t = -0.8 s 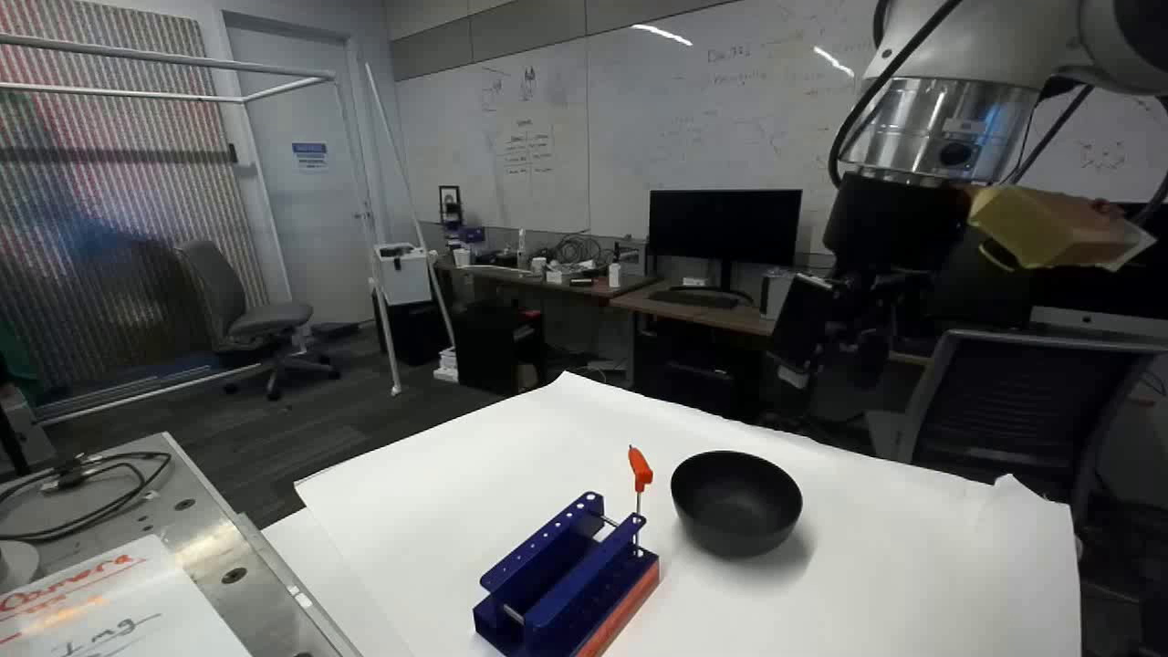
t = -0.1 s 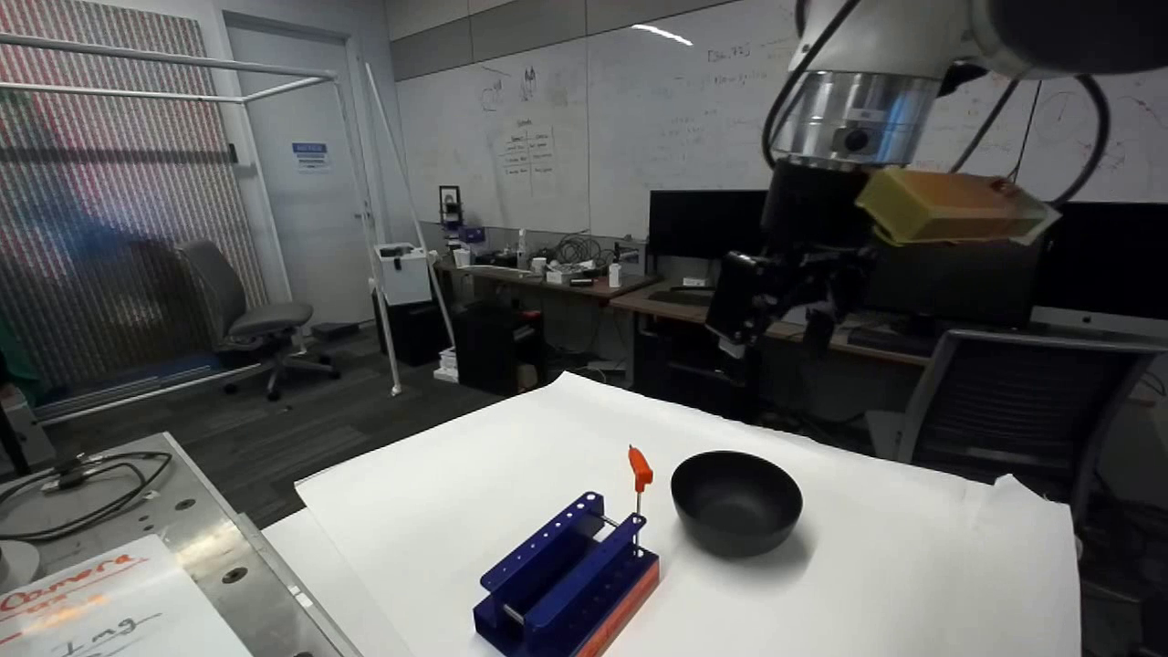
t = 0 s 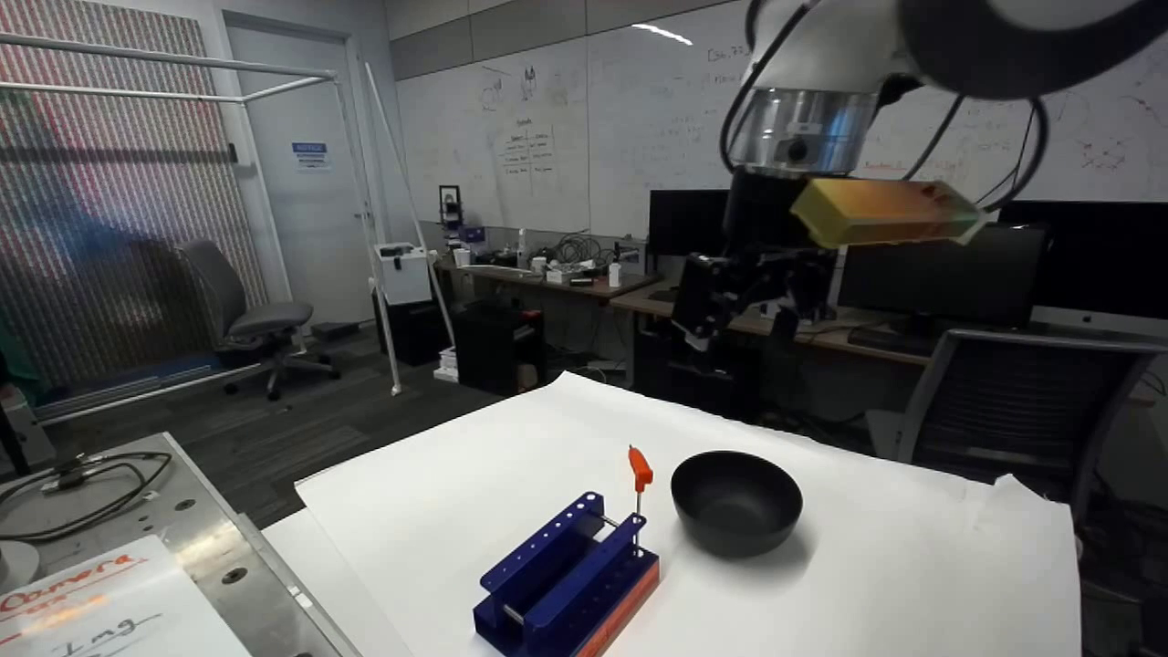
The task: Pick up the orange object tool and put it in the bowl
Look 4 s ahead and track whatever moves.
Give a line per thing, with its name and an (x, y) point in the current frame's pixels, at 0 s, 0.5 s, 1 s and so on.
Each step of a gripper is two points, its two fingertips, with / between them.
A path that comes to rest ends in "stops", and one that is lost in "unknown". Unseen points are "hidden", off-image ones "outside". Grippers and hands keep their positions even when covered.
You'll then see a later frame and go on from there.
orange-handled hex key: (641, 485) (641, 485) (641, 485) (633, 487) (628, 476) (655, 430) (683, 383) (721, 445) (710, 467)
gripper: (772, 352)/(701, 370) (706, 405)/(641, 425) (675, 455)/(612, 476) (648, 484)/(621, 494) (636, 473)/(622, 478) (635, 386)/(620, 389) (688, 376)/(674, 381) (737, 448)/(724, 456) (723, 472)/(710, 480)

